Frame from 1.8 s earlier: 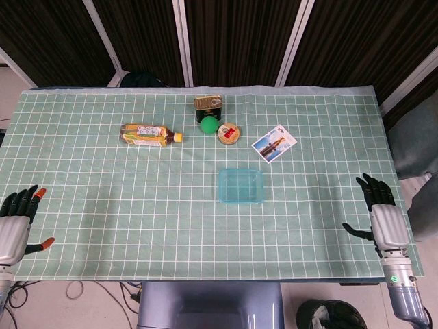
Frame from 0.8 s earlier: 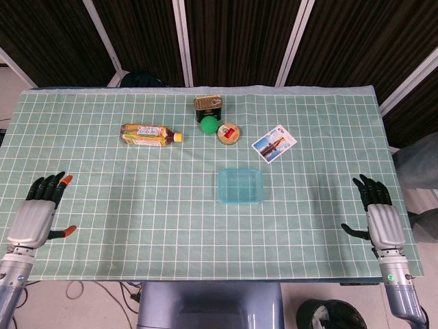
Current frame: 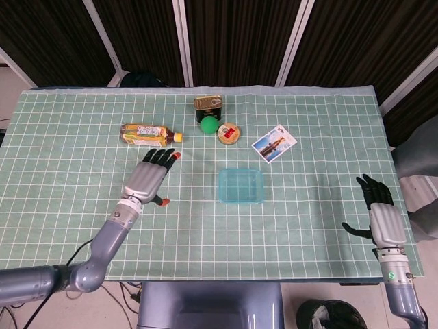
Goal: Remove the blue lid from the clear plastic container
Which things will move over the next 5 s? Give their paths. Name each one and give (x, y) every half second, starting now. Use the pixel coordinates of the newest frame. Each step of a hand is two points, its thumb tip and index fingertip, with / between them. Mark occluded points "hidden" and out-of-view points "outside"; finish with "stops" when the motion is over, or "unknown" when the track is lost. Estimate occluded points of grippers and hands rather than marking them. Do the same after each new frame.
blue plastic lid: (241, 186) (241, 186) (241, 186) (242, 186) (238, 186) (222, 189) (213, 204) (213, 218) (213, 216) (218, 214) (224, 214)
clear plastic container: (241, 187) (241, 187) (241, 187) (242, 188) (238, 188) (222, 190) (213, 205) (213, 218) (213, 217) (218, 215) (224, 215)
left robot hand: (168, 201)/(179, 154) (200, 204)/(211, 158) (222, 207)/(233, 162) (232, 208)/(242, 165) (232, 207)/(241, 165) (214, 209)/(228, 168) (199, 221)/(221, 183) (196, 231)/(225, 196) (195, 228)/(226, 195) (199, 227)/(231, 193) (205, 227)/(236, 194)
right robot hand: (342, 223)/(357, 178) (342, 223)/(357, 178) (342, 223)/(358, 178) (343, 223)/(359, 178) (342, 224)/(359, 178) (342, 225)/(358, 179) (341, 225)/(357, 180) (341, 226)/(357, 180) (337, 224)/(351, 178) (311, 220)/(322, 172) (274, 223)/(283, 175)

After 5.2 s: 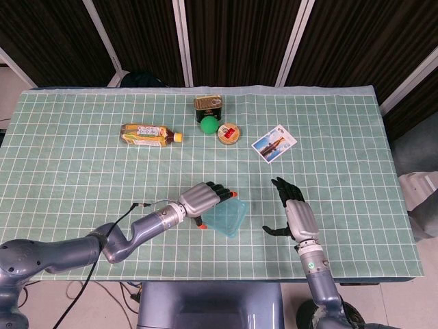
blue plastic lid: (225, 215) (227, 214) (228, 212) (232, 214) (235, 216) stops
clear plastic container: (225, 215) (227, 215) (228, 213) (232, 215) stops
left robot hand: (206, 228)/(237, 194) (209, 228)/(239, 193) (211, 227)/(238, 191) (215, 229)/(241, 192) (219, 231)/(245, 194) stops
right robot hand: (263, 227)/(272, 180) (258, 234)/(268, 188) (252, 243)/(261, 197) (247, 240)/(258, 194) (242, 240)/(254, 194) (242, 238)/(256, 193) (243, 238)/(258, 193) (244, 236)/(260, 191) (244, 234)/(261, 189) (244, 232)/(263, 188) (244, 231)/(264, 186)

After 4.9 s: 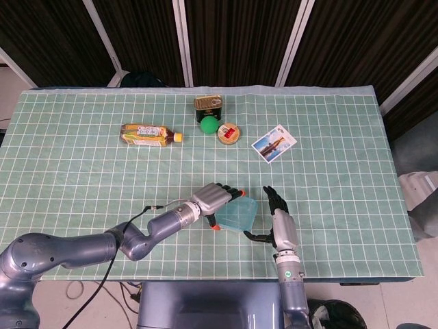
blue plastic lid: (235, 213) (235, 211) (234, 212) (236, 212) (236, 212) (235, 212) (237, 212) (242, 211) (247, 208) (252, 201) (257, 197)
left robot hand: (220, 229)/(244, 193) (219, 230)/(245, 191) (219, 230)/(247, 192) (222, 234)/(250, 195) (222, 234)/(250, 195) (219, 232)/(248, 195) (220, 232)/(249, 195) (221, 232)/(249, 194) (221, 230)/(249, 193) (221, 226)/(249, 187) (218, 223)/(246, 184)
right robot hand: (244, 232)/(264, 186) (244, 228)/(265, 184) (244, 229)/(264, 184) (243, 225)/(262, 181) (244, 223)/(254, 192) (246, 222)/(250, 203) (247, 218)/(249, 208) (248, 217)/(250, 212) (250, 218)/(252, 215) (253, 209)/(255, 205) (257, 205)/(260, 202)

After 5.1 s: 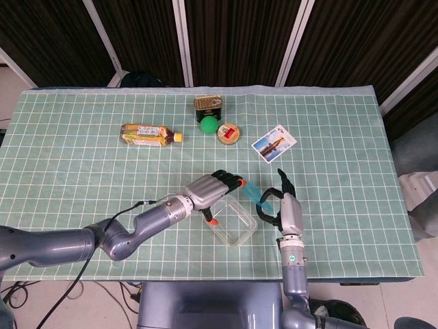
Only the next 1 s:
blue plastic lid: (257, 196) (285, 178) (309, 178)
left robot hand: (218, 223)/(246, 183) (203, 212)/(229, 169) (173, 209)/(194, 161)
right robot hand: (258, 205)/(261, 202) (286, 187)/(289, 184) (313, 183)/(319, 166)

